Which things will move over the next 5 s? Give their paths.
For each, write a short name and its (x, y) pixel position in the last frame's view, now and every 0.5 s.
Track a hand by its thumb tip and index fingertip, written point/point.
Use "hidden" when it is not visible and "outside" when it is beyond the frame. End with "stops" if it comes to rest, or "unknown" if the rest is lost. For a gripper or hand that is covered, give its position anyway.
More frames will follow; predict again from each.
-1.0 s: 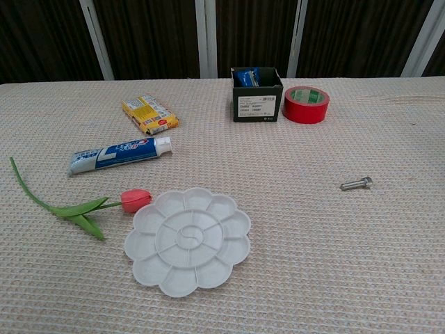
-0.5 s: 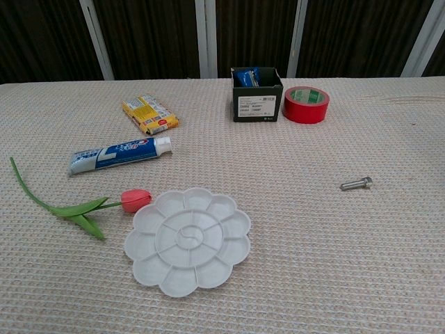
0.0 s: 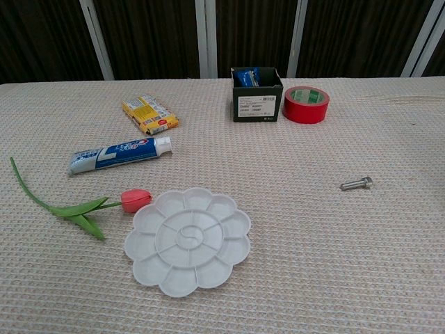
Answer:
robot hand: outside (444, 136)/(416, 98) (389, 165)/(364, 132) (373, 178)/(352, 150) (365, 187)/(347, 164) (356, 192)/(342, 174) (350, 192)/(341, 180) (348, 192)/(342, 182) (346, 190)/(344, 182) (347, 188)/(345, 180) (347, 182)/(344, 172)

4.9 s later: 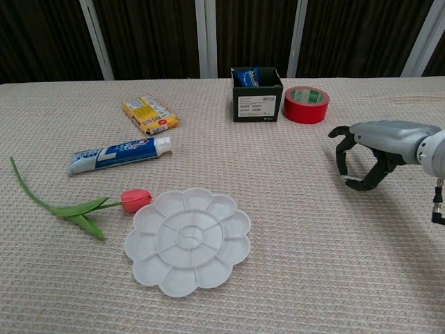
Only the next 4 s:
silver metal bolt: (353, 179) (350, 175) (347, 164) (345, 160) (346, 164) (348, 169) stops
robot hand: (347, 183)/(343, 173) (347, 177)/(344, 168) (344, 160)/(343, 153) (344, 154)/(343, 149) (346, 158)/(345, 153) (348, 164)/(347, 158) (353, 168)/(344, 157) (373, 167)/(356, 141) (426, 137)/(412, 84)

